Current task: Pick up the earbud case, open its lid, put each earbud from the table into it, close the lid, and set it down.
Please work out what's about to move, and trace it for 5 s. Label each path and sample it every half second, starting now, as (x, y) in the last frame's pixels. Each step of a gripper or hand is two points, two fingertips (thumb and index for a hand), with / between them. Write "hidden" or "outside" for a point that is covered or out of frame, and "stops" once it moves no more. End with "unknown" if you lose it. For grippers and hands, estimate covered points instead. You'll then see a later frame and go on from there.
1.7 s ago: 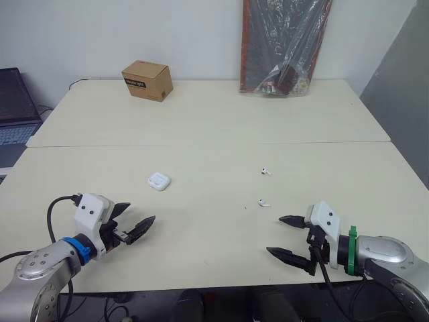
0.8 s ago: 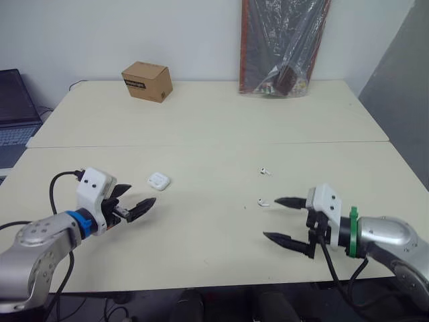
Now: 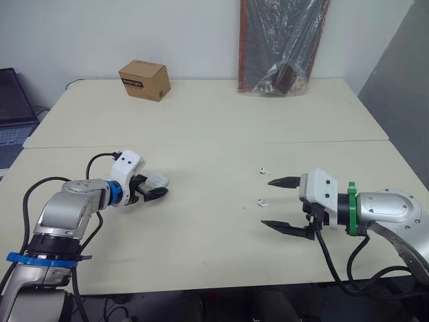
white earbud case: (159, 181) (159, 181) (159, 181) (166, 180) (187, 170) (214, 155) (221, 156) (226, 156) (227, 156) (230, 162) (234, 174)
left gripper: (150, 178)/(168, 191) (152, 177)/(168, 187) (152, 177)/(167, 187) (159, 173)/(174, 187) (183, 160)/(194, 180) (213, 142)/(219, 169) (221, 143)/(226, 171) (226, 143)/(231, 172) (227, 142)/(232, 171) (213, 148)/(219, 178) (210, 154)/(213, 185)
right gripper: (267, 183)/(261, 221) (264, 179)/(256, 217) (262, 178)/(254, 216) (264, 177)/(257, 214) (250, 174)/(245, 197) (224, 169)/(221, 170) (221, 163)/(216, 162) (221, 161)/(216, 159) (223, 161)/(221, 160) (226, 166)/(224, 167) (234, 174)/(230, 181)
human hand: outside outside (13, 155)/(19, 157) (12, 155)/(18, 157) (11, 156)/(17, 157) (9, 157)/(15, 158) (9, 158)/(14, 158) (9, 158)/(14, 158) (8, 158)/(14, 159) (5, 146)/(16, 140) (11, 139)/(27, 127)

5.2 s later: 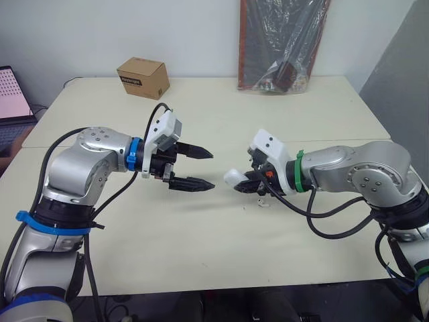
white earbud case: (237, 179) (227, 171) (221, 176) (219, 176) (218, 175) (217, 174) (214, 173) (212, 172) (213, 174) stops
left gripper: (214, 156)/(215, 186) (216, 163)/(217, 178) (214, 168)/(216, 180) (213, 168)/(216, 180) (212, 167)/(215, 180) (212, 166)/(215, 180) (211, 167)/(215, 180) (211, 168)/(215, 179) (211, 170)/(215, 180) (212, 173)/(216, 183) (213, 174)/(218, 184)
right gripper: (238, 176)/(233, 188) (231, 166)/(225, 179) (225, 170)/(220, 184) (224, 169)/(218, 184) (222, 168)/(217, 183) (221, 167)/(215, 182) (224, 167)/(218, 184) (227, 166)/(220, 185) (230, 162)/(221, 180) (231, 158)/(221, 175) (227, 157)/(217, 173)
human hand: (17, 140)/(32, 127) (4, 162)/(10, 162) outside outside outside outside outside outside outside outside outside

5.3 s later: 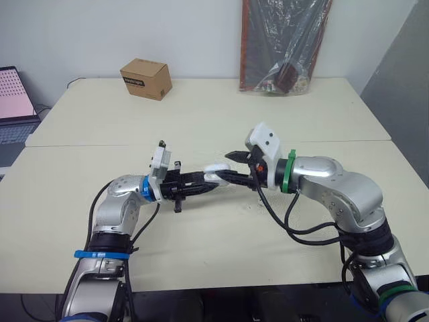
white earbud case: (217, 174) (208, 171) (209, 165) (210, 161) (210, 162) stops
white earbud: (263, 203) (263, 203) hidden hidden (286, 214) hidden hidden (287, 210) (290, 207) hidden hidden
left gripper: (214, 174)/(219, 184) (206, 171)/(210, 180) (207, 165)/(212, 175) (208, 162)/(213, 172) (208, 163)/(213, 172) stops
right gripper: (225, 156)/(214, 172) (245, 154)/(238, 173) (257, 181)/(253, 199) (266, 197)/(262, 213) (272, 184)/(267, 201) (278, 188)/(273, 205) (284, 200)/(279, 216) (291, 197)/(285, 211) (294, 192)/(288, 206) (292, 190)/(286, 205) (291, 193)/(286, 208)

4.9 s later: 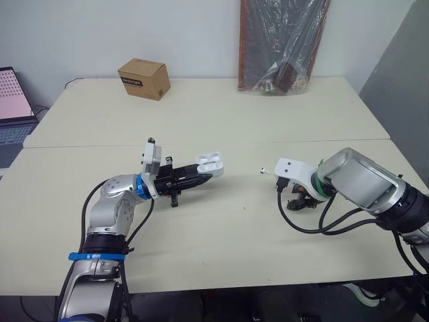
right gripper: (292, 193)/(286, 207) (290, 197)/(284, 211) (288, 201)/(284, 211) (287, 204)/(284, 210) (286, 206)/(283, 211) (287, 203)/(283, 215) (285, 202)/(283, 218) (282, 204)/(282, 220) (283, 206)/(283, 216) (284, 209)/(283, 214) (267, 191)/(265, 196)

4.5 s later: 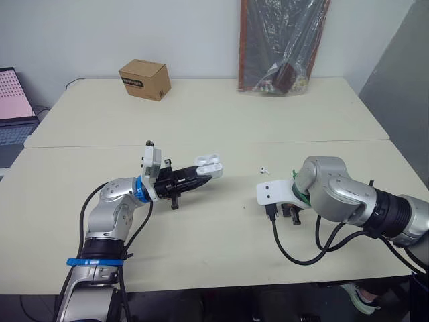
white earbud case: (208, 167) (209, 163) (210, 160) (212, 157) (215, 154) (218, 152) (221, 149) (224, 146) (226, 144) (231, 140) (228, 139)
white earbud: hidden hidden hidden (237, 159) (230, 152) (223, 144) hidden hidden hidden hidden hidden
left gripper: (206, 167)/(212, 176) (207, 163)/(213, 172) (208, 159)/(214, 168) (209, 156)/(215, 165) (212, 154)/(218, 163) (215, 152)/(221, 161) (218, 149)/(224, 158) (221, 146)/(227, 155) (223, 144)/(230, 152) (229, 141)/(236, 148) (226, 140)/(233, 148)
right gripper: (284, 209)/(283, 214) (267, 191)/(265, 196) (251, 173)/(247, 178) (237, 157)/(232, 161) (231, 150)/(227, 152) (225, 142)/(222, 143) (224, 140)/(221, 140) (224, 138)/(222, 138) (223, 136)/(221, 135) (214, 134)/(212, 133) (211, 132)/(208, 130)

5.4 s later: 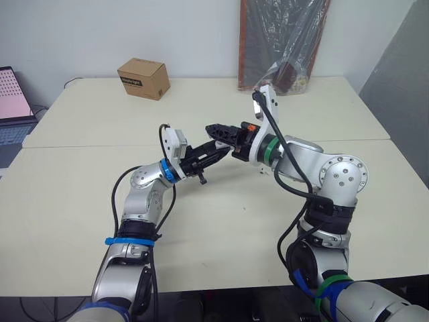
white earbud case: (226, 139) (222, 138) (222, 137) (222, 136) (221, 136) (220, 134) (210, 136) (201, 140) (203, 141) stops
white earbud: hidden hidden hidden hidden hidden hidden (204, 137) (194, 141) (196, 142) stops
left gripper: (224, 140)/(231, 148) (221, 138)/(228, 146) (220, 137)/(227, 146) (220, 137)/(226, 146) (219, 136)/(226, 146) (218, 135)/(225, 144) (208, 136)/(216, 145) (198, 141)/(206, 150) (199, 142)/(207, 151) stops
right gripper: (208, 129)/(205, 127) (210, 131)/(207, 130) (212, 132)/(210, 131) (210, 132)/(207, 130) (208, 131)/(205, 129) (212, 133)/(207, 128) (238, 148)/(233, 144) (266, 168)/(260, 171) (265, 167)/(257, 174) (265, 169)/(256, 177) (267, 172)/(261, 179)

